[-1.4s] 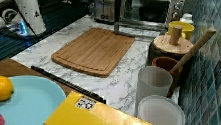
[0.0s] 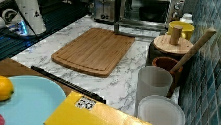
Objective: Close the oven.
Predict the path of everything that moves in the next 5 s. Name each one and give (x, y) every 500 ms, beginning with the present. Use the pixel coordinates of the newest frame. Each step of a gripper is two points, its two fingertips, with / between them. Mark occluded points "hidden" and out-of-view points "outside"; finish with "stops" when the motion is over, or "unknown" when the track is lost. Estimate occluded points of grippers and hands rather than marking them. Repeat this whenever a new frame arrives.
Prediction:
toaster oven glass door: (140, 30) (140, 30) (140, 30) (140, 30) (140, 30) (140, 30) (140, 30) (140, 30) (141, 27) (142, 21) (143, 16)
robot gripper: outside outside (134, 29)/(137, 30) (138, 27)/(140, 28) (137, 28)/(139, 29) (134, 30)/(137, 30) (133, 30)/(137, 30) (133, 30)/(136, 31) (134, 27)/(137, 28) (135, 19)/(138, 20) outside

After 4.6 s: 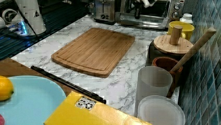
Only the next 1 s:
toaster oven glass door: (142, 20) (143, 16) (144, 12)

